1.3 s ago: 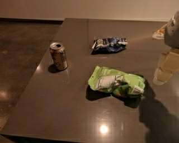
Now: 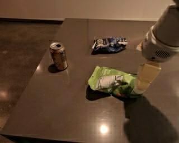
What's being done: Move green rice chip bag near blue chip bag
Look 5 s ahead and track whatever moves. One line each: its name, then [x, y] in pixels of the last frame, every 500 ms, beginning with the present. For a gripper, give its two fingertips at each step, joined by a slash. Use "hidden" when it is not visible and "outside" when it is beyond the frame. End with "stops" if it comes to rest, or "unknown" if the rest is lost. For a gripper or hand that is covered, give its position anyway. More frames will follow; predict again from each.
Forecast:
green rice chip bag: [116, 82] [116, 82] [116, 82] [116, 82] [117, 81] [119, 73] [122, 62] [127, 56] [129, 51] [129, 52] [130, 55]
robot gripper: [137, 92]/[137, 49] [130, 99]/[131, 57] [126, 101]/[127, 63] [124, 99]/[125, 70] [123, 93]/[124, 83] [124, 81]/[126, 74] [126, 70]/[127, 64] [129, 63]/[130, 58] [130, 58]/[131, 53] [130, 57]/[131, 51] [131, 57]/[132, 47]

